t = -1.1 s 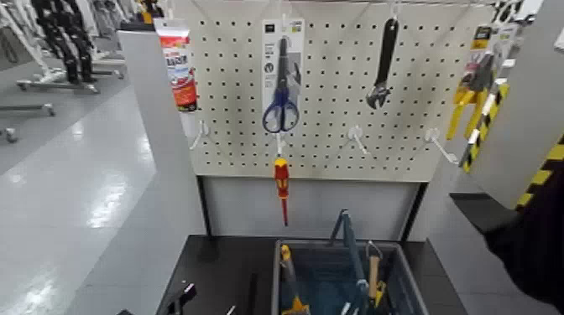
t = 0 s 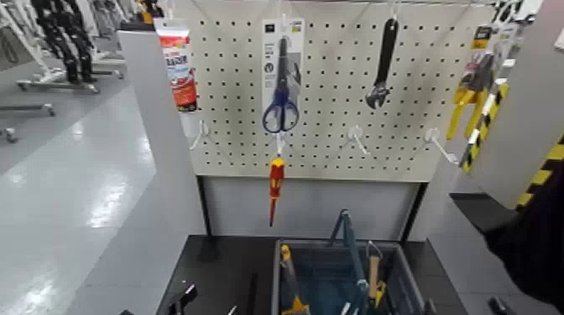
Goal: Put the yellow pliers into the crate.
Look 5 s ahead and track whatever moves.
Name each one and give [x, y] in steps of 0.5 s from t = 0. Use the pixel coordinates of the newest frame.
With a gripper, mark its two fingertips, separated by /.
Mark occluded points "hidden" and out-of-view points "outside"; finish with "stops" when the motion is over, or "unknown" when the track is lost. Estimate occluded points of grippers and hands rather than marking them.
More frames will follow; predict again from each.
yellow pliers in packaging: [477, 77] [477, 77] [477, 77] [477, 77] [477, 77] [477, 77] [477, 77] [477, 76] [477, 75] [476, 72] [482, 66]
robot's left gripper: [196, 292]/[237, 313] [197, 292]/[237, 313] [199, 291]/[239, 312] [200, 291]/[240, 311] [202, 290]/[241, 311] [203, 289]/[242, 310] stops
robot's right gripper: [427, 308]/[491, 304] [465, 262]/[531, 259] [487, 221]/[550, 217] [500, 177]/[559, 170] [493, 143]/[542, 132] [483, 118]/[518, 106] [467, 102]/[490, 91] [456, 90]/[471, 81] [453, 82]/[457, 80] [453, 78]/[454, 77] [457, 71]/[458, 71]

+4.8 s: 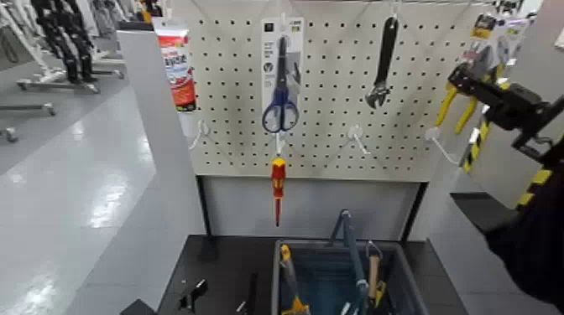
yellow pliers in packaging: [476, 70] [492, 60] [458, 104] [426, 149] [403, 194] [386, 231] [379, 251] [352, 282] stops
robot's right gripper: [453, 76]/[454, 75] [467, 70]/[468, 69] [440, 89]/[441, 88] [401, 155]/[402, 154] [380, 203]/[381, 202] [368, 235]/[370, 235] [363, 252]/[364, 251] [363, 254]/[375, 250] [368, 254]/[388, 247] [379, 252]/[408, 241] [395, 283]/[437, 275]

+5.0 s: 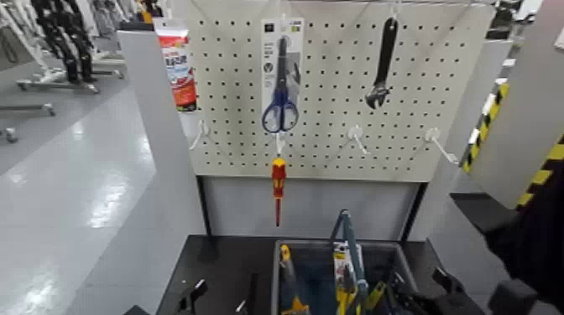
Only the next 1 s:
robot's left gripper: [206, 287]/[245, 308] [202, 288]/[242, 310] [186, 296]/[230, 313]
robot's right gripper: [395, 283]/[437, 275] outside outside

